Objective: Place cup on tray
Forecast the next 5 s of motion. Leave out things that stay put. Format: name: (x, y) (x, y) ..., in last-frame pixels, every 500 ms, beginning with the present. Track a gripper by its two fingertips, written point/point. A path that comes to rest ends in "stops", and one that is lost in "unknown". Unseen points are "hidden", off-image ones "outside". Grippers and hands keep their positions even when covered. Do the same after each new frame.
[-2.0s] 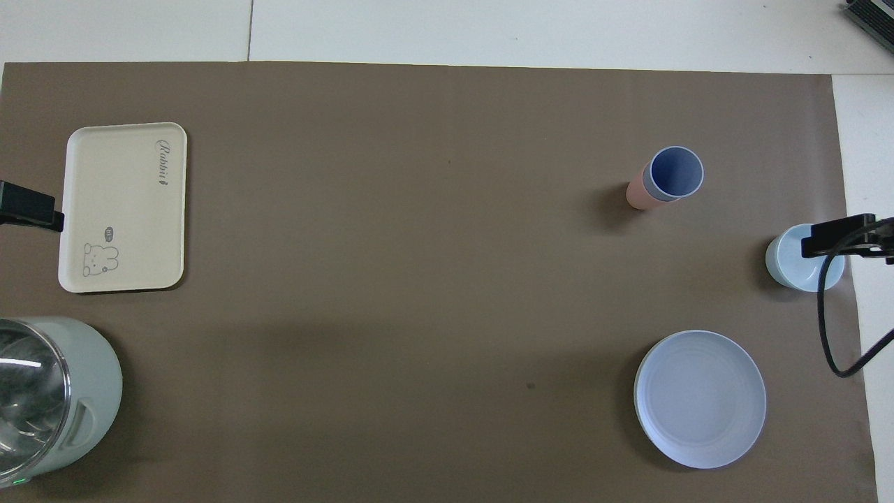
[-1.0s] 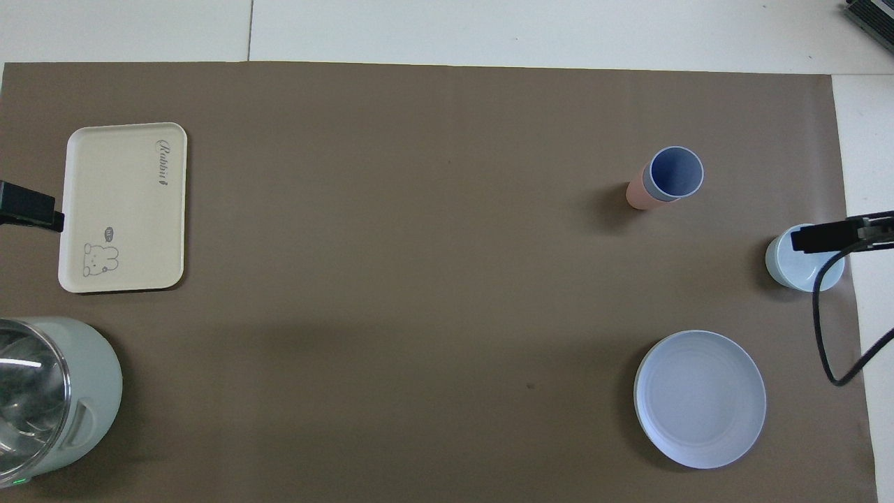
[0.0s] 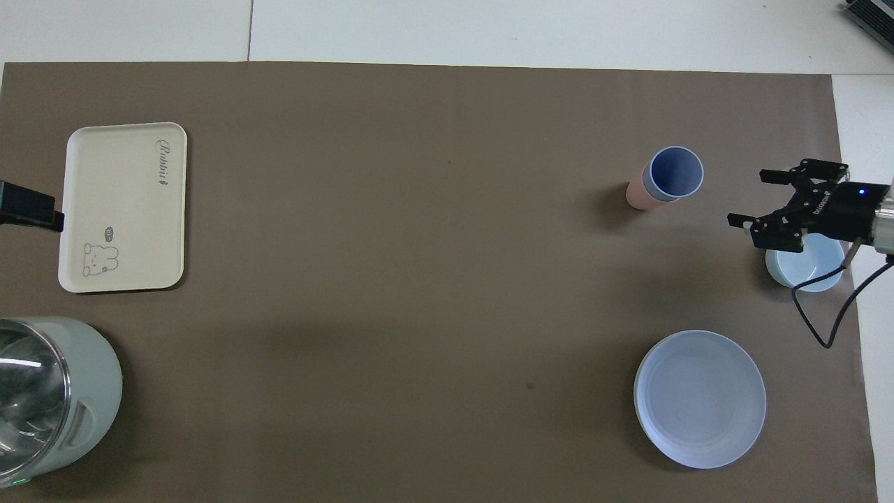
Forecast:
blue cup: (669, 176) (669, 176) (668, 176) (665, 174) (662, 167) (632, 151) (561, 138) (505, 140) (478, 154) stops
pink cup: (659, 182) (659, 182) (658, 181) (655, 180) (654, 173) (629, 157) (563, 145) (511, 147) (487, 161) stops
robot's left gripper: (53, 222)/outside (53, 222)/outside (53, 222)/outside (53, 222)/outside (53, 222)/outside (53, 222)/outside (53, 222)/outside (61, 225)/outside (129, 216)/(68, 222) (279, 180)/(230, 201) (399, 152)/(362, 180)
robot's right gripper: (756, 176)/(727, 216) (704, 179)/(681, 219) (687, 168)/(663, 205) (657, 162)/(633, 199) (653, 161)/(632, 193) (636, 130)/(609, 167) (570, 125)/(540, 168) (512, 138)/(483, 188) (502, 144)/(473, 194) stops

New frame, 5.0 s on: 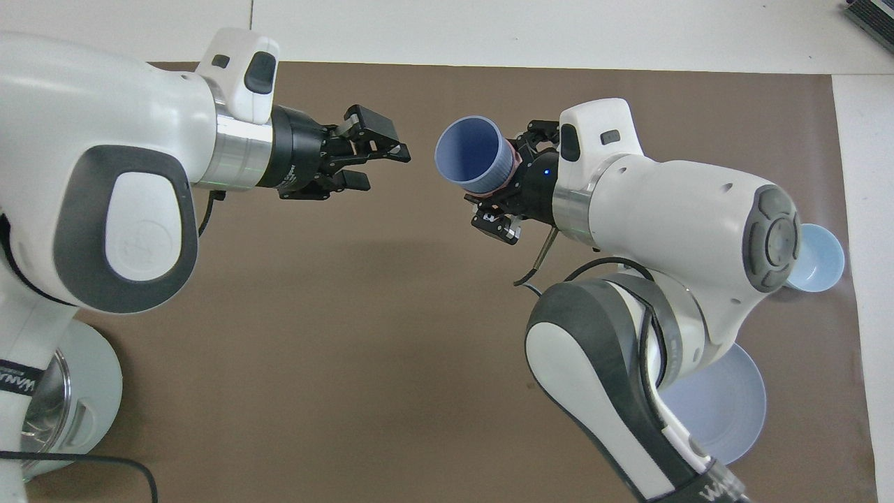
blue cup: (476, 155) (472, 158) (472, 158) (479, 154) (472, 148) (438, 143) (350, 135) (219, 154) (149, 161) (105, 172) (100, 181)
pink cup: (486, 162) (482, 165) (482, 165) (489, 162) (488, 163) (489, 165) (499, 158) (583, 124) (659, 138) (676, 156) (668, 171)
robot's left gripper: (402, 151)/(365, 179) (435, 131)/(402, 160) (458, 142)/(432, 164) (441, 158)/(439, 160) (436, 156)/(434, 158) (396, 145)/(394, 146) (308, 135)/(305, 136) (178, 155)/(176, 155) (97, 161)/(95, 161) (55, 169)/(53, 169) (66, 181)/(64, 182)
robot's right gripper: (502, 145)/(472, 194) (498, 147)/(469, 196) (499, 146)/(469, 196) (503, 143)/(473, 193) (501, 142)/(471, 192) (500, 143)/(470, 193) (510, 138)/(479, 187) (592, 105)/(558, 147) (672, 118)/(646, 157) (669, 136)/(648, 173) (666, 149)/(646, 185)

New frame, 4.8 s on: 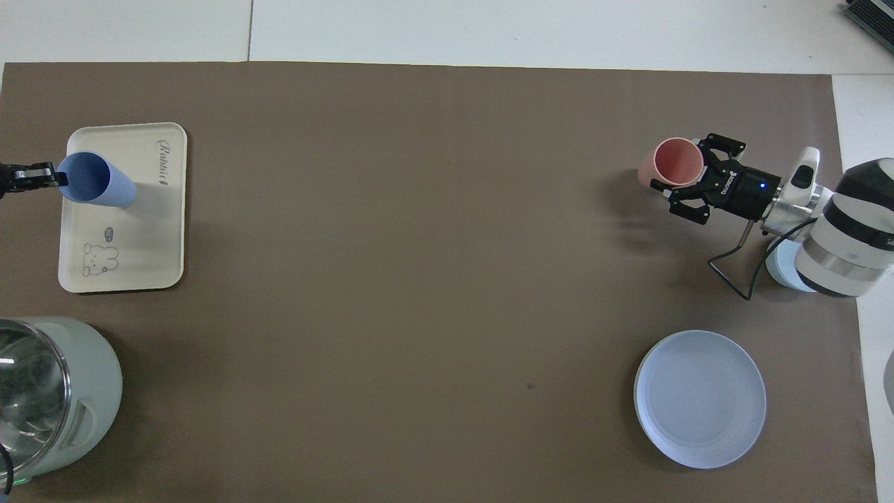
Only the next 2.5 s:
robot's left gripper: (58, 178)/(56, 178) (69, 182)/(56, 183) (72, 172)/(19, 175) (99, 182)/(36, 173) (139, 210)/(64, 199) (96, 211)/(11, 200)
robot's right gripper: (669, 143)/(649, 179) (661, 159)/(642, 195) (674, 150)/(651, 194) (714, 133)/(689, 177) (736, 147)/(696, 182) (806, 194)/(736, 209)

